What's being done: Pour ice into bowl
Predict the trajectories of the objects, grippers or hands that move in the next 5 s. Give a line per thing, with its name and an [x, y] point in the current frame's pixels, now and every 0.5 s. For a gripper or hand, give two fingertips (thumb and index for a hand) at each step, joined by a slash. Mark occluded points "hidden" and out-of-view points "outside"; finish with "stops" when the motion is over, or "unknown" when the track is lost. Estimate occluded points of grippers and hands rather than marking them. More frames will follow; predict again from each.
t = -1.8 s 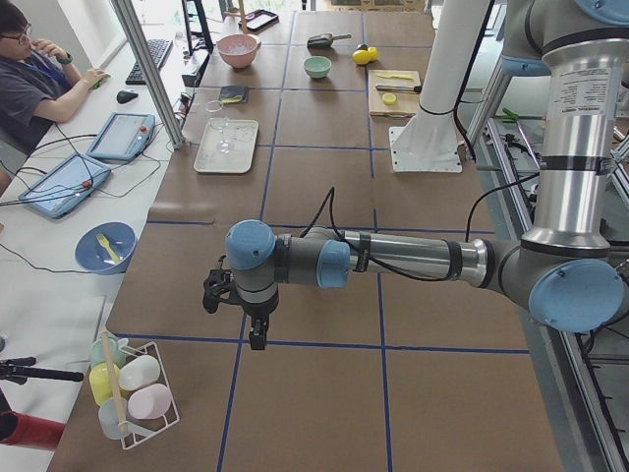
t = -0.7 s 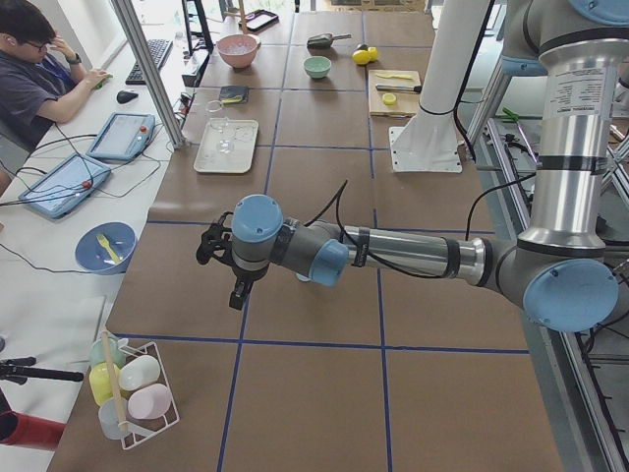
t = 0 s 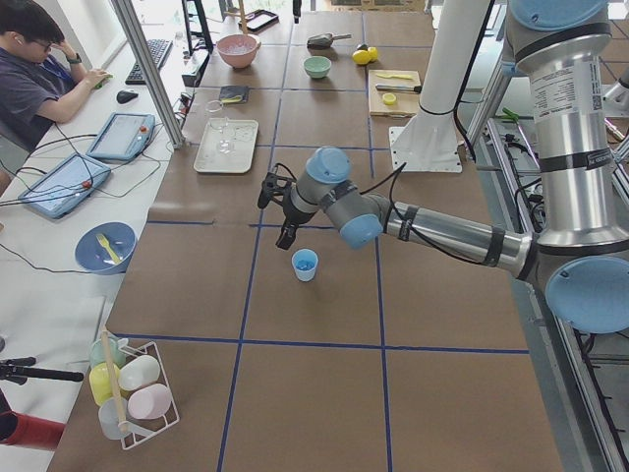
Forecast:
green bowl: [316, 67] [316, 67] [316, 67] [316, 67] [317, 65] [317, 63] [312, 66] [305, 69] [307, 91] [310, 116] [311, 135]
robot's left gripper: [279, 245]/[288, 217] [303, 258]/[307, 229] [305, 264]/[307, 237] [304, 266]/[305, 238] [305, 266]/[306, 239] [308, 266]/[308, 240] [322, 266]/[321, 240] [329, 268]/[327, 243] [323, 276]/[322, 251] [319, 278]/[317, 254] [315, 279]/[314, 255]
robot's right gripper: [299, 28]/[301, 22] [306, 42]/[309, 35] [320, 64]/[322, 57] [324, 71]/[326, 64] [325, 68]/[326, 65] [323, 63]/[323, 63] [317, 59]/[317, 59] [311, 68]/[311, 68] [318, 87]/[318, 87] [325, 108]/[325, 108] [316, 132]/[316, 132]

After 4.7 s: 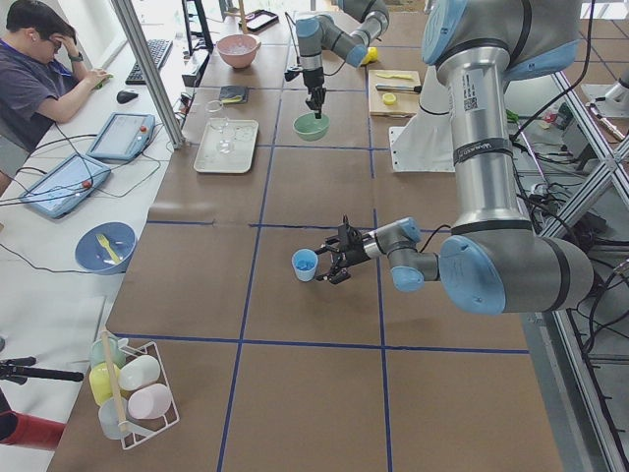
light blue cup: [305, 265] [304, 265] [303, 266] [302, 267] [301, 267] [299, 267] [297, 266] [294, 260] [292, 252] [289, 244] [289, 232]
green bowl: [312, 126] [311, 140] [311, 154] [313, 165] [316, 174] [320, 177] [324, 179] stops
robot's left gripper: [317, 278]/[316, 255] [315, 281]/[313, 257] [312, 285]/[311, 262] [310, 286]/[308, 263] [308, 285]/[305, 262] [299, 280]/[297, 258] [292, 280]/[290, 258] [291, 281]/[289, 259] [288, 277]/[287, 260] [283, 265]/[283, 248] [280, 235]/[281, 220]
robot's right gripper: [321, 118]/[322, 117] [316, 137]/[316, 136] [318, 147]/[319, 147] [320, 161]/[321, 161] [323, 166]/[324, 165] [327, 168]/[327, 167] [330, 171]/[330, 170] [330, 174]/[331, 172] [321, 175]/[328, 165] [313, 166]/[322, 156] [305, 141]/[315, 133]

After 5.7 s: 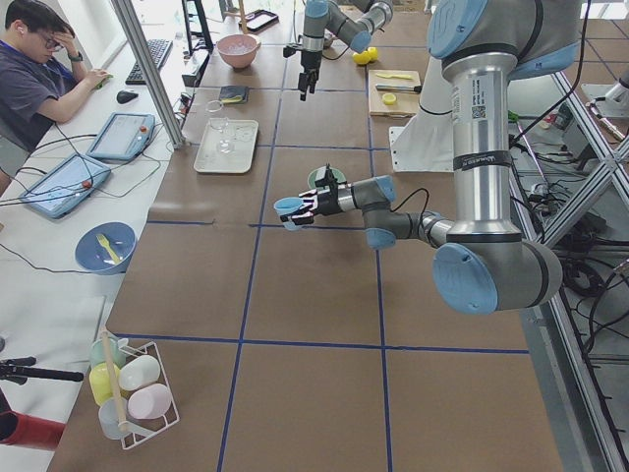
light blue cup: [290, 213] [301, 204] [307, 193] [310, 186] [313, 179] [314, 176] [315, 179] stops
robot's left gripper: [281, 219]/[285, 208] [293, 207]/[298, 197] [298, 197]/[304, 188] [300, 191]/[305, 185] [306, 176]/[312, 173] [305, 175]/[312, 177] [304, 176]/[312, 184] stops
robot's right gripper: [305, 104]/[313, 98] [304, 90]/[310, 81] [305, 84]/[309, 75] [304, 84]/[308, 74] [303, 83]/[307, 73] [303, 83]/[306, 73] [303, 84]/[307, 74] [304, 86]/[307, 76] stops

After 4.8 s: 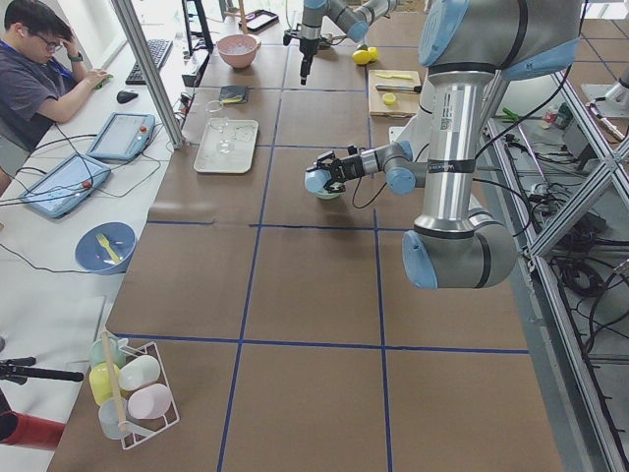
light blue cup: [316, 181] [317, 180] [318, 178] [318, 177] [320, 173] [321, 169] [314, 186] [308, 204] [301, 221] [299, 234] [297, 247]
robot's left gripper: [307, 173]/[313, 188] [307, 173]/[313, 189] [307, 172]/[313, 186] [309, 174]/[316, 181] [312, 175]/[318, 173] [313, 173]/[318, 164] [310, 172]/[314, 161] [302, 200]/[306, 187] [292, 231]/[295, 216] [289, 256]/[292, 239] [287, 261]/[291, 244]
robot's right gripper: [305, 88]/[309, 78] [305, 88]/[309, 79] [305, 89]/[309, 80] [306, 91]/[310, 82] [308, 92]/[312, 83] [309, 93]/[313, 84] [310, 98]/[314, 89] [314, 110]/[318, 101] [316, 138]/[322, 128] [317, 154]/[323, 144] [317, 163]/[324, 152]

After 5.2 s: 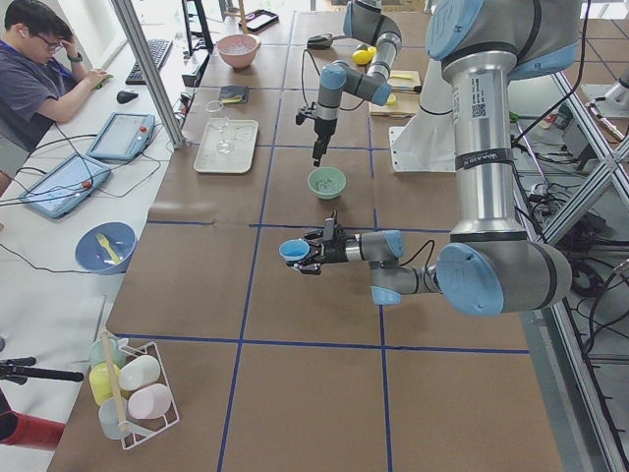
green bowl: [326, 183] [326, 183] [326, 183] [326, 183] [326, 183] [326, 183] [323, 175] [316, 159] [309, 143] [304, 124] [302, 101]
hand on the left: [63, 43]/[58, 32] [63, 43]/[58, 32] [63, 43]/[58, 32] [63, 43]/[58, 32] [63, 43]/[58, 32] [63, 43]/[58, 32] [62, 42]/[57, 31] [61, 40]/[55, 27] [60, 38]/[52, 23] [53, 40]/[45, 25] [41, 47]/[33, 35]
robot's left gripper: [287, 263]/[290, 246] [287, 266]/[290, 249] [287, 268]/[290, 252] [286, 268]/[290, 252] [288, 271]/[293, 248] [289, 271]/[294, 248] [283, 265]/[290, 242] [282, 262]/[290, 240] [272, 263]/[281, 241] [249, 262]/[261, 243] [236, 271]/[250, 251]
robot's right gripper: [317, 167]/[324, 156] [320, 170]/[326, 158] [323, 172]/[328, 160] [322, 177]/[328, 165] [327, 181]/[332, 169] [329, 180]/[331, 175] [330, 177]/[330, 176] [330, 174]/[330, 173] [317, 151]/[317, 150] [305, 119]/[305, 119] [301, 97]/[301, 96]

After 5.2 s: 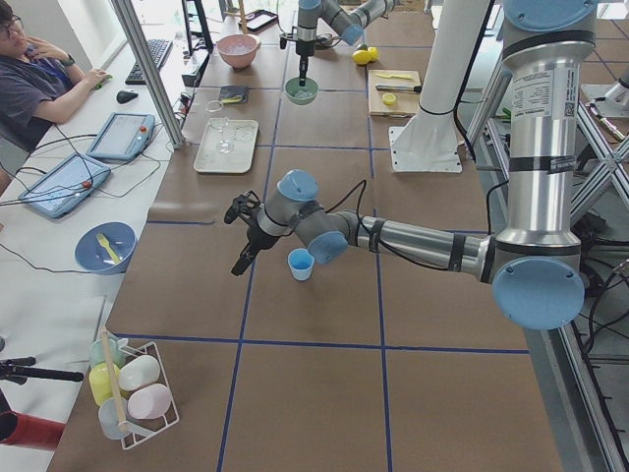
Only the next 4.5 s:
green bowl: [301, 90] [312, 74] [319, 64] stops
hand on the left: [34, 51]/[27, 39] [36, 49]/[29, 37] [37, 48]/[31, 37] [39, 51]/[33, 42] [40, 55]/[35, 47] stops
robot's left gripper: [233, 273]/[248, 252] [219, 279]/[238, 257] [225, 288]/[244, 264] [230, 296]/[249, 271] [232, 304]/[250, 279] [233, 307]/[251, 281] [240, 307]/[256, 280] [250, 324]/[263, 293] [260, 347]/[269, 312] [265, 351]/[272, 315]
robot's right gripper: [305, 86]/[305, 86] [318, 70]/[318, 69] [321, 64]/[321, 64] [321, 61]/[321, 61] [319, 57]/[320, 52] [316, 43]/[315, 36] [313, 19]/[312, 12] [314, 11]/[314, 5] stops

